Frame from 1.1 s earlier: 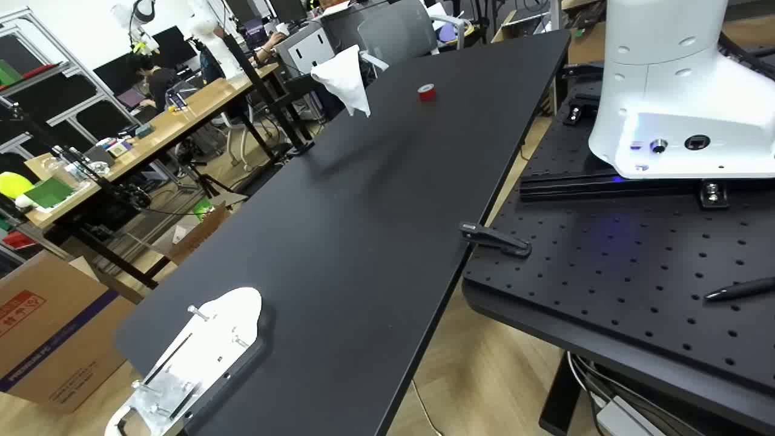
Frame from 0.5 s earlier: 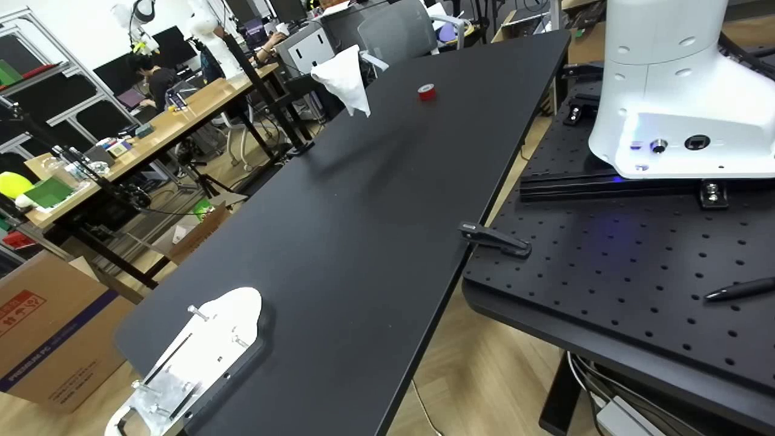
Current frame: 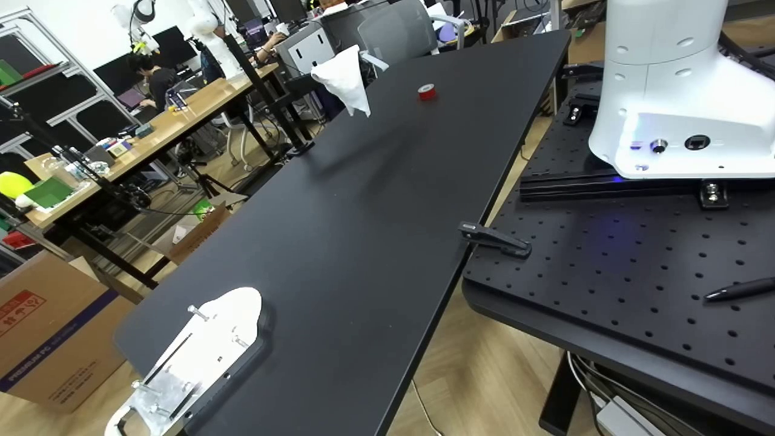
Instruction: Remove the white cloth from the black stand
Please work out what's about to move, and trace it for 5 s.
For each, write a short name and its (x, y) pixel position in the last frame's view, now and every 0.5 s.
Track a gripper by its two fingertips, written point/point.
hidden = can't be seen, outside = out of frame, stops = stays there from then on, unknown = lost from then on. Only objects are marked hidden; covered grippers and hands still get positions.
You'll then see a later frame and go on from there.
white cloth: (344, 79) (344, 79) (344, 79) (344, 79) (344, 79) (342, 80) (342, 78) (355, 54) (368, 31) (382, 15) (394, 34)
black robot gripper: outside outside (322, 56)/(338, 27) (324, 74)/(338, 48) (327, 81)/(338, 57) (327, 75)/(334, 61) (327, 69)/(331, 65) outside outside outside outside

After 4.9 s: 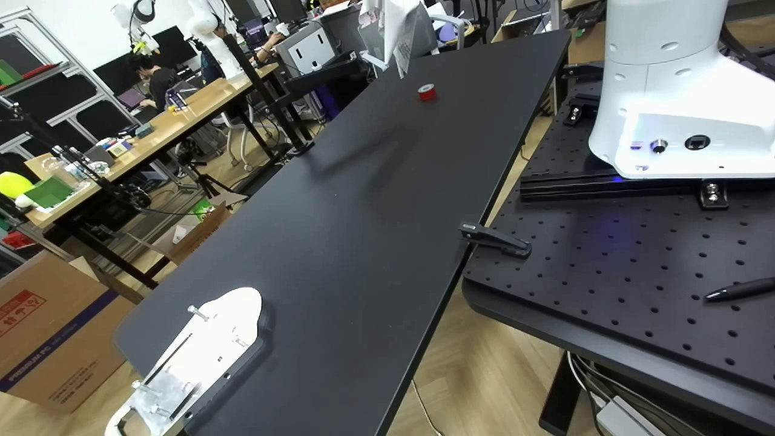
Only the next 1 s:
white cloth: (395, 27) (391, 55) (406, 99)

